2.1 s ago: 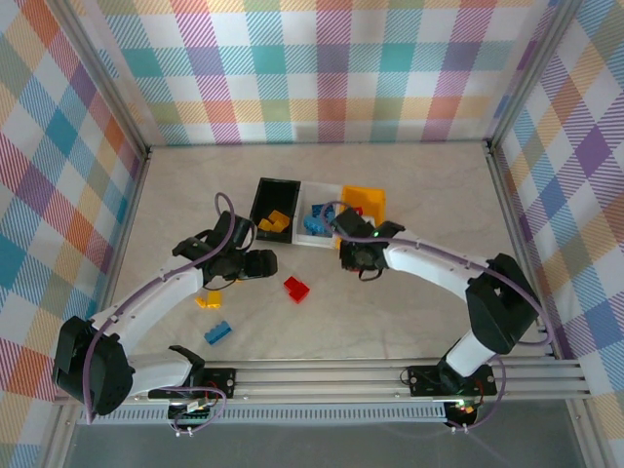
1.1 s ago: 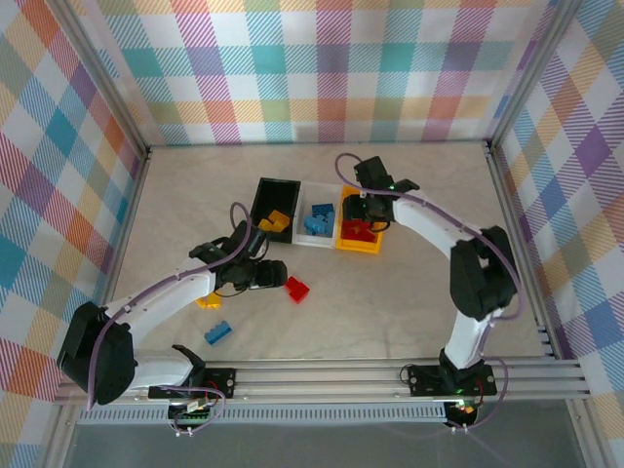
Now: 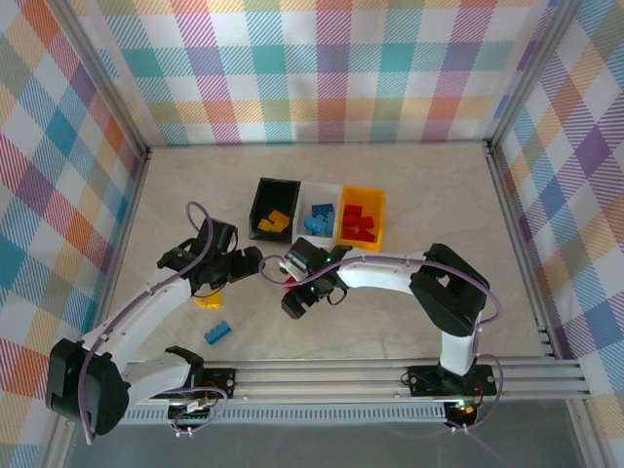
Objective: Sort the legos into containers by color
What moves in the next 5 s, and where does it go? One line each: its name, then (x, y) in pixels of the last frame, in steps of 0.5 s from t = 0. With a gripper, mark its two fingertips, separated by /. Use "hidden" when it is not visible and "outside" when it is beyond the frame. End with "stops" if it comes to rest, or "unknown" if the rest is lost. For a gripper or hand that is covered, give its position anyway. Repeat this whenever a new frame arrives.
robot's left gripper: (230, 274)/(257, 262) (225, 278)/(252, 265) (225, 278)/(252, 265) (225, 277)/(252, 265) (225, 277)/(252, 265) (230, 282)/(256, 270) (239, 287)/(266, 277) (263, 281)/(290, 280) (276, 277)/(301, 281) (279, 277)/(292, 280) (290, 275)/(297, 276)
robot's right gripper: (291, 309)/(313, 288) (291, 302)/(306, 286) (293, 299)/(306, 287) (309, 297)/(322, 286) (308, 292)/(320, 282) (342, 239)/(357, 233) (352, 216)/(370, 210) (350, 228)/(372, 224) (353, 251)/(375, 248) (353, 251)/(374, 248) (360, 252)/(382, 250)

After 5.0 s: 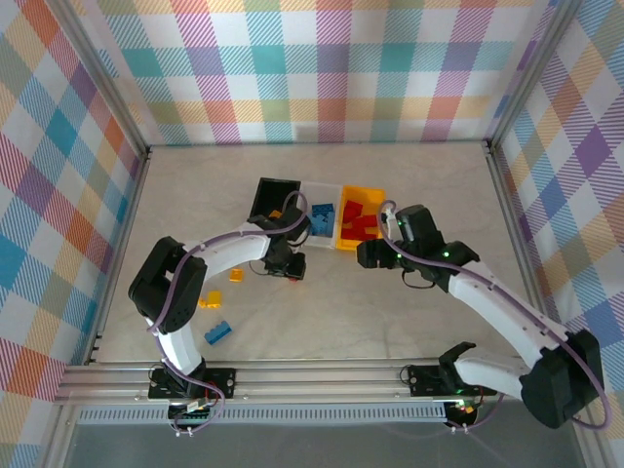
small red square lego: (293, 276) hidden hidden hidden (371, 215) stops
robot's left gripper: (291, 274)/(298, 276) (347, 216)/(354, 217) (355, 211)/(372, 215) (344, 214)/(362, 218) (287, 231)/(311, 235) (213, 267)/(242, 259) (224, 282)/(250, 276) (229, 278)/(249, 274) (233, 277)/(244, 274) (234, 266)/(245, 264) (253, 210)/(264, 207)
robot's right gripper: (361, 252)/(383, 250) (378, 260)/(401, 259) (377, 265)/(399, 263) (373, 267)/(396, 266) (350, 282)/(371, 278) (294, 301)/(315, 289) (292, 299)/(313, 286) (295, 296)/(316, 283) (295, 295)/(317, 283) (305, 297)/(327, 285) (310, 302)/(332, 290)

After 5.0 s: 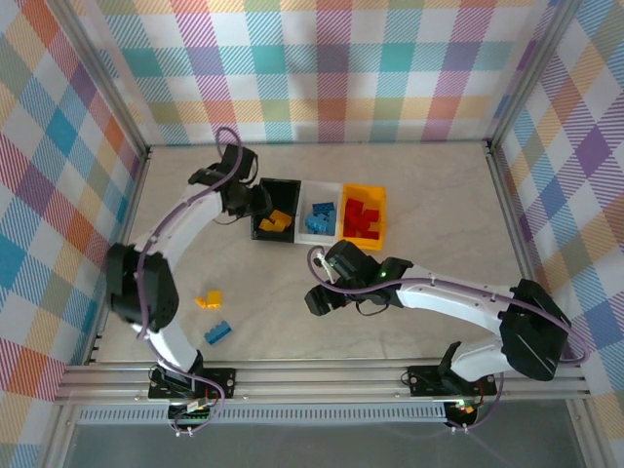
long blue lego brick: (217, 332) (217, 332) hidden hidden hidden hidden hidden hidden hidden (314, 207) (314, 207)
robot's left gripper: (253, 209)/(265, 206) (260, 210)/(280, 206) (204, 213)/(235, 205) (194, 227)/(227, 218) (191, 233)/(223, 223) (193, 235)/(225, 225) (198, 241)/(229, 232) (199, 256)/(229, 245) (185, 283)/(219, 269) (190, 307)/(220, 291) (206, 301)/(236, 287)
robot's right gripper: (310, 302)/(332, 290) (278, 327)/(298, 307) (217, 350)/(236, 323) (208, 345)/(229, 318) (213, 337)/(231, 315) (235, 328)/(251, 310) (278, 287)/(297, 273) (308, 217)/(330, 210) (298, 217)/(323, 207) (300, 223)/(325, 212) (304, 228)/(329, 218)

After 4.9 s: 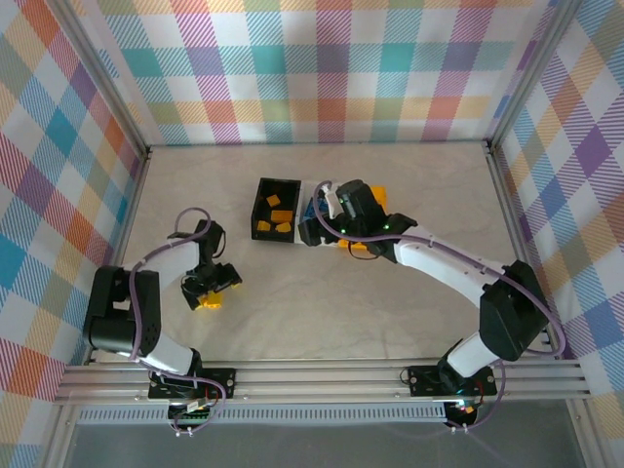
yellow lego brick: (214, 299) (245, 292) (254, 291) (258, 291) (260, 286) (269, 242) (275, 220) (274, 224) stops
robot's left gripper: (204, 304)/(233, 288) (240, 287)/(271, 279) (249, 280)/(279, 272) (250, 287)/(272, 283) (252, 289)/(263, 288) (265, 234)/(275, 232) (269, 214)/(280, 212) (261, 206)/(282, 201) (219, 233)/(248, 224) (190, 299)/(219, 282) (198, 301)/(220, 281)
robot's right gripper: (302, 228)/(327, 218) (309, 228)/(335, 218) (302, 241)/(328, 230) (306, 245)/(332, 234) (310, 244)/(336, 233) (324, 251)/(351, 241) (333, 262)/(360, 251) (335, 268)/(362, 257) (326, 274)/(351, 263) (322, 281)/(346, 269) (325, 283)/(349, 272)

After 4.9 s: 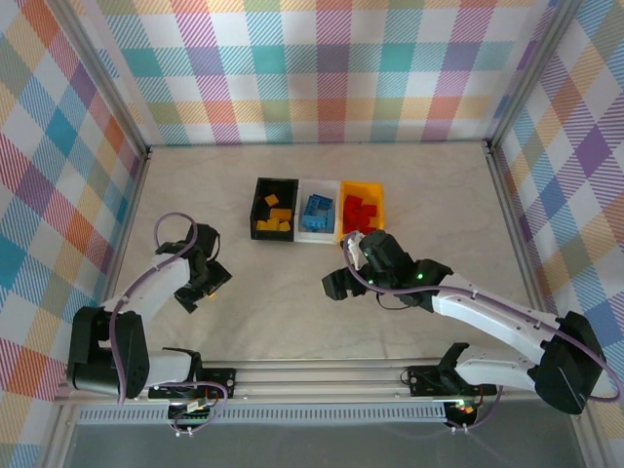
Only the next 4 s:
tiny yellow lego piece: (209, 291) (209, 292) (212, 282) (230, 246) (262, 201) (274, 200) (284, 199) stops
robot's left gripper: (196, 303)/(219, 283) (203, 297)/(217, 284) (206, 296)/(210, 293) (227, 234)/(230, 232) (266, 201)/(270, 199) (265, 199)/(285, 191) (206, 198)/(241, 189) (187, 240)/(219, 233) (200, 237)/(233, 235)
robot's right gripper: (325, 283)/(349, 271) (326, 282)/(350, 271) (328, 279)/(352, 268) (353, 261)/(380, 254) (389, 244)/(417, 246) (409, 243)/(440, 247) (408, 229)/(440, 228) stops

